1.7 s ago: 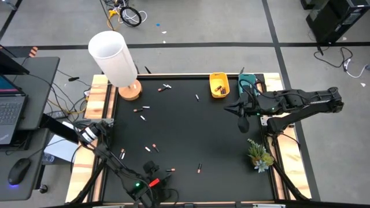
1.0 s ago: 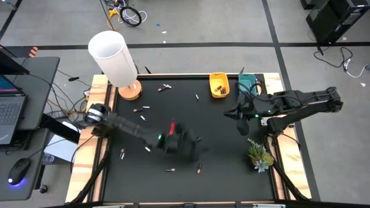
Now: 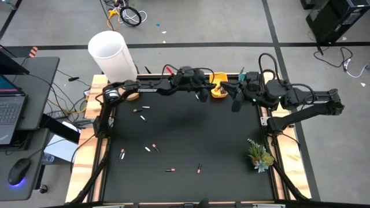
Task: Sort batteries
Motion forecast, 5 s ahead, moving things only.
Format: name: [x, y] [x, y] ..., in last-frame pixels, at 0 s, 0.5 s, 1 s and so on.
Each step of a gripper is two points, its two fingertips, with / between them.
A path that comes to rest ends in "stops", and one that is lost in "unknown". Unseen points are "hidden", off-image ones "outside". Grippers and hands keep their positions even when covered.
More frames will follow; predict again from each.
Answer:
black and copper AA battery: [216, 86] hidden hidden hidden [222, 90] stops
left gripper: [217, 84]/[217, 87] [220, 85]/[220, 88] [223, 84]/[221, 90] [218, 77]/[217, 84] [198, 80]/[198, 87] [188, 104]/[186, 111] [177, 128]/[174, 134] [169, 138]/[165, 145] [161, 145]/[157, 151] [159, 145]/[155, 151] [158, 145]/[154, 152]
right gripper: [220, 82]/[220, 84] [218, 82]/[217, 84] [215, 81]/[214, 84] [214, 80]/[213, 82] [213, 111]/[213, 113] [208, 125]/[209, 129] [203, 139]/[205, 144] [201, 150]/[204, 155] [199, 159]/[202, 165] [197, 165]/[202, 168] [197, 166]/[202, 168]

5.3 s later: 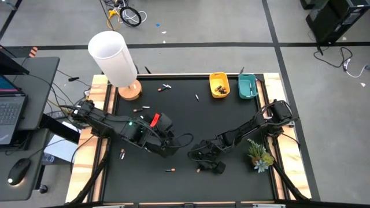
black and copper AA battery: [199, 168] [200, 142] [201, 121] hidden hidden hidden hidden [219, 91] stops
left gripper: [157, 146]/[153, 152] [157, 146]/[153, 152] [158, 144]/[154, 150] [160, 139]/[157, 145] [165, 135]/[162, 141] [178, 125]/[176, 132] [175, 125]/[173, 132] [170, 125]/[168, 132] [156, 122]/[154, 129] [153, 121]/[151, 128] [153, 121]/[151, 128]
right gripper: [198, 166]/[201, 168] [199, 140]/[202, 142] [204, 112]/[207, 114] [218, 86]/[221, 88] [219, 84]/[222, 87] [214, 83]/[215, 90] [200, 92]/[203, 97] [194, 92]/[199, 96] [194, 95]/[200, 96] stops

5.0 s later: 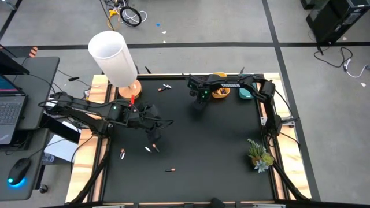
left gripper: [153, 121]/[151, 128] [153, 120]/[151, 127] [155, 119]/[153, 126] [158, 118]/[156, 125] [157, 118]/[156, 125] [157, 118]/[156, 125] [160, 117]/[158, 124] [162, 113]/[161, 120] [162, 112]/[161, 119] [162, 112]/[161, 118] [161, 118]/[158, 124]
right gripper: [194, 96]/[199, 96] [194, 98]/[199, 96] [194, 98]/[200, 97] [194, 97]/[199, 96] [194, 99]/[199, 97] [195, 99]/[198, 98] [194, 99]/[197, 98] [206, 86]/[208, 86] [229, 67]/[232, 68] [234, 67]/[236, 68] [220, 76]/[222, 78]

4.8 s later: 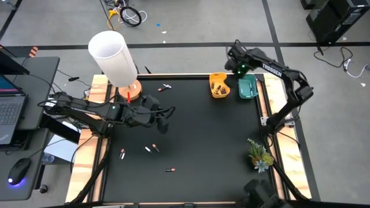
left gripper: [162, 112]/[161, 118] [158, 127]/[155, 133] [153, 142]/[149, 148] [151, 148]/[147, 154] [151, 148]/[147, 153] [151, 147]/[147, 153] [150, 148]/[147, 152] [150, 148]/[148, 151] [151, 148]/[149, 150] [163, 140]/[162, 142] [183, 126]/[182, 128]
right gripper: [228, 68]/[230, 69] [209, 87]/[211, 90] [191, 106]/[192, 111] [184, 118]/[185, 124] [185, 120]/[186, 126] [185, 119]/[186, 125] [185, 121]/[186, 127] [186, 119]/[187, 124] [188, 111]/[189, 117] [198, 103]/[198, 109] [213, 96]/[212, 102]

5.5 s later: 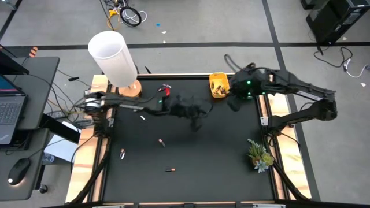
black and copper AA battery: [162, 143] [165, 140] [168, 137] [172, 135] [176, 131] [181, 127] [187, 123] [193, 118] [198, 114] [204, 109] [210, 105]
left gripper: [203, 112]/[203, 114] [210, 102]/[209, 105] [216, 93]/[216, 95] [221, 85]/[221, 87] [221, 84]/[221, 86] [221, 84]/[221, 87] [221, 84]/[220, 89] [219, 81]/[219, 87] [218, 79]/[218, 84] stops
right gripper: [227, 89]/[226, 95] [224, 89]/[222, 95] [221, 89]/[219, 95] [217, 88]/[215, 94] [215, 85]/[213, 91] [215, 86]/[214, 89] [217, 86]/[216, 89] [225, 84]/[225, 86] [234, 82]/[233, 84] [242, 81]/[241, 83] [246, 84]/[246, 87]

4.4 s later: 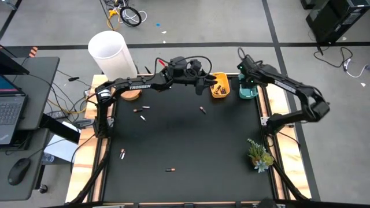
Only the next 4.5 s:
black and copper AA battery: [203, 110] [209, 106] [214, 101] [216, 101] [216, 101] [216, 101] [216, 101] [216, 101] [216, 101] hidden
left gripper: [217, 77]/[217, 83] [217, 77]/[217, 83] [214, 80]/[214, 86] [209, 87]/[208, 93] [208, 103]/[207, 109] [207, 105]/[206, 111] [206, 105]/[205, 112] stops
right gripper: [241, 80]/[240, 83] [245, 84]/[245, 86] [237, 84]/[236, 89] [221, 99]/[220, 105] [221, 103]/[220, 109] [219, 103]/[217, 108] [217, 102]/[214, 107] [218, 100]/[215, 106] [216, 100]/[213, 105] [215, 99]/[212, 104]

